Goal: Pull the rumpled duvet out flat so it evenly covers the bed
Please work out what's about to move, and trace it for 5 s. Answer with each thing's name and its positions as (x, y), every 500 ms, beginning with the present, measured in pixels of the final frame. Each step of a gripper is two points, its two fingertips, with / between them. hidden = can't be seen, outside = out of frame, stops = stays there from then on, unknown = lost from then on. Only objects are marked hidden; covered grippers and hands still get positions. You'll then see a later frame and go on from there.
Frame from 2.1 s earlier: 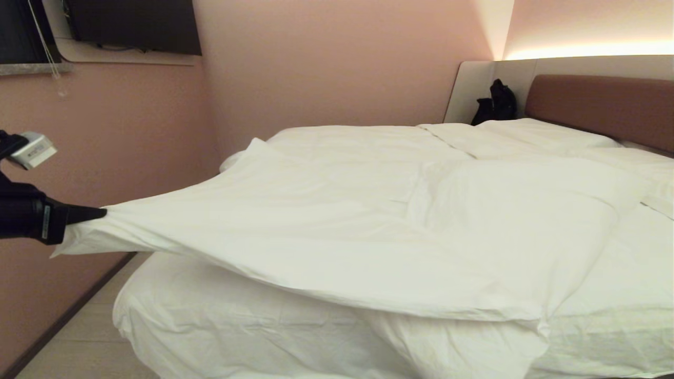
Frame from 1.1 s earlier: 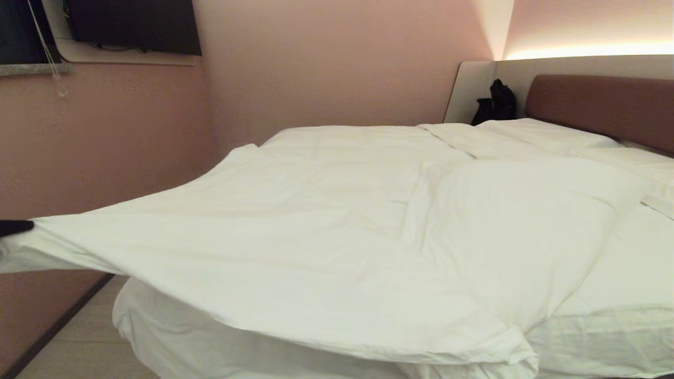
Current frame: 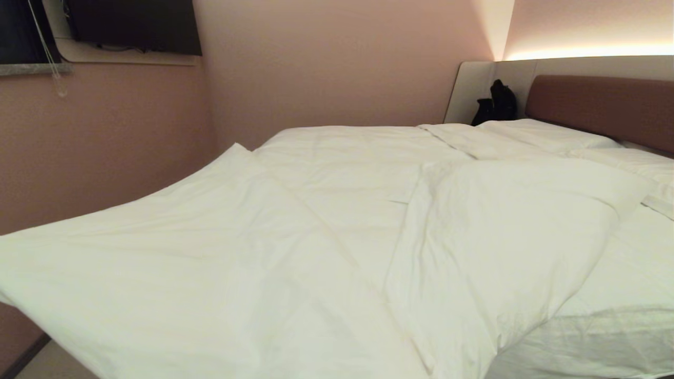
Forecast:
white duvet: (314, 257) (313, 261) (314, 262) (315, 262) (318, 262) (323, 262) (325, 262) stops

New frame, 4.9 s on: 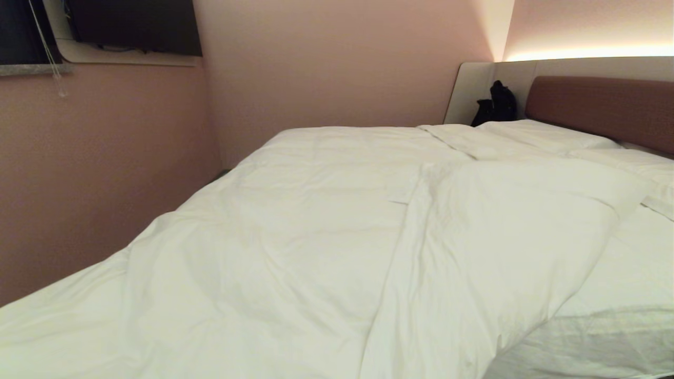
white duvet: (327, 262) (331, 261) (343, 259) stops
robot's left gripper: outside outside outside outside outside/(15, 269) (49, 259)/(101, 238) (74, 240)/(124, 225) (69, 233)/(138, 215) (73, 229)/(149, 214) (106, 229)/(141, 225) (73, 243)/(75, 243)

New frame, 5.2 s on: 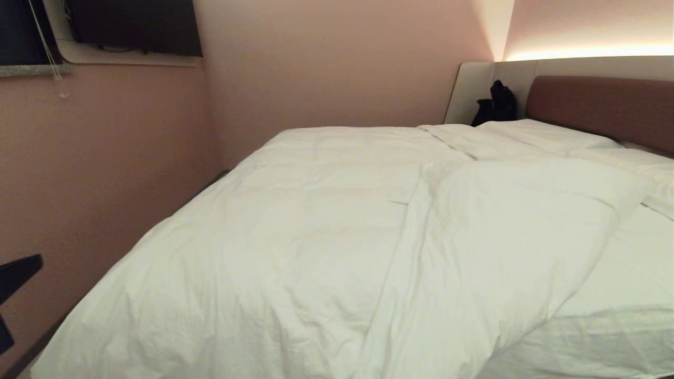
robot's left gripper: (44, 254)/(47, 254) outside outside outside outside outside outside outside outside outside outside

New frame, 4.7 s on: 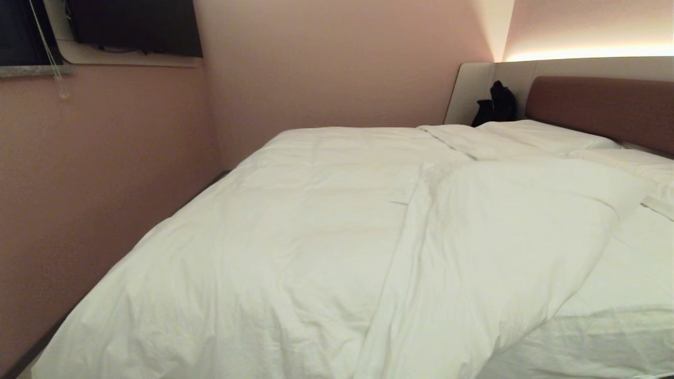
white duvet: (345, 258) (345, 258) (342, 255) (332, 251) (331, 251) (328, 251) (301, 249) (271, 249) (240, 246) (219, 243) (202, 240)

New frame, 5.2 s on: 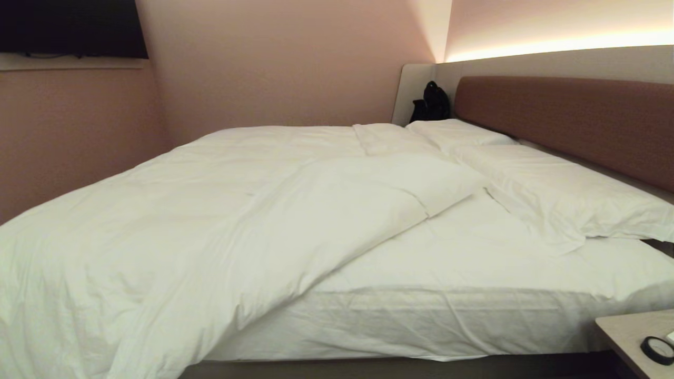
robot's left gripper: outside outside outside outside outside outside outside outside outside (26, 210)/(26, 209) (194, 170)/(195, 169)

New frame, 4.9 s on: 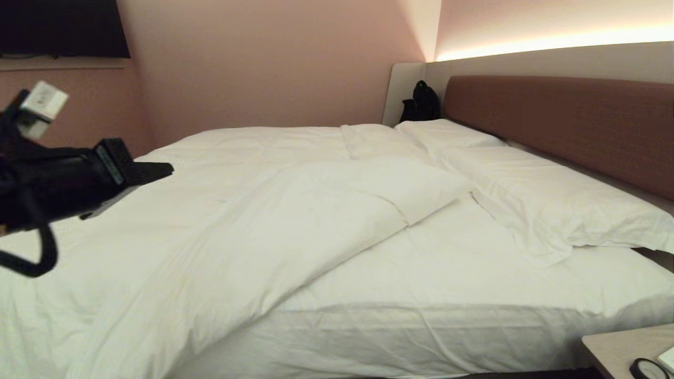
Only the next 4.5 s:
robot's left gripper: (172, 168)/(173, 167) (231, 184)/(232, 184) (243, 216)/(243, 216) (241, 221)/(245, 221) (226, 217)/(248, 217) (169, 210)/(201, 214) (163, 223)/(196, 232) (160, 229)/(193, 237) (145, 225)/(182, 234) (136, 225)/(174, 235)

